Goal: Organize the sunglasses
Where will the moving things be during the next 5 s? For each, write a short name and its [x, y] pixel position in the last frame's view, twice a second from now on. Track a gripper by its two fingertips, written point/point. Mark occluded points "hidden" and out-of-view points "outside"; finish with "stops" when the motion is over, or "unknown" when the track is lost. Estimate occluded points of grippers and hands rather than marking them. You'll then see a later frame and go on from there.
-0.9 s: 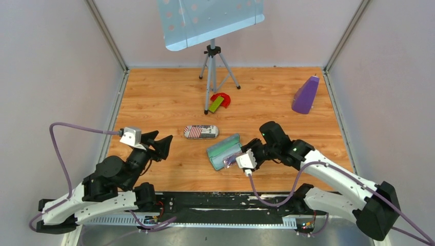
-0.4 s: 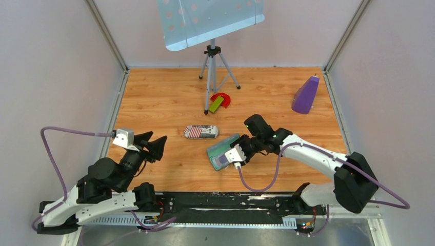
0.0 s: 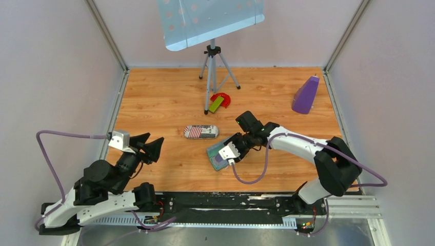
robot's left gripper: [150, 132]/[163, 136] [146, 134]/[159, 138] [147, 134]/[159, 138] [148, 134]/[160, 138] [148, 135]/[161, 139] [149, 135]/[162, 139] [167, 136]/[182, 142] [211, 138]/[225, 146] [224, 135]/[236, 142] [221, 134]/[233, 141] [218, 140]/[229, 144]
robot's right gripper: [232, 153]/[227, 146] [231, 155]/[226, 147] [235, 157]/[230, 150] [233, 157]/[228, 149] [234, 158]/[229, 151] [234, 160]/[228, 149] [238, 161]/[231, 147] [249, 159]/[250, 148] [246, 163]/[250, 159] [249, 148]/[251, 143] [246, 172]/[244, 167]

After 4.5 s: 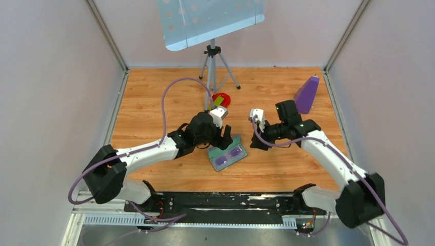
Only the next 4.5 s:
robot's left gripper: [221, 134]/[232, 140] [218, 139]/[229, 144] [220, 139]/[231, 142] [223, 140]/[233, 143] [225, 146]/[232, 147] [228, 144]/[230, 145] [230, 145]/[231, 146] [233, 151]/[234, 151] [232, 156]/[233, 156] [230, 149]/[233, 150]
robot's right gripper: [250, 147]/[251, 141] [245, 171]/[243, 167] [235, 164]/[233, 161] [233, 164]/[231, 161] [233, 164]/[233, 164] [232, 164]/[232, 164] [232, 164]/[232, 164] [232, 161]/[231, 159] [235, 160]/[233, 154] [250, 142]/[250, 133]

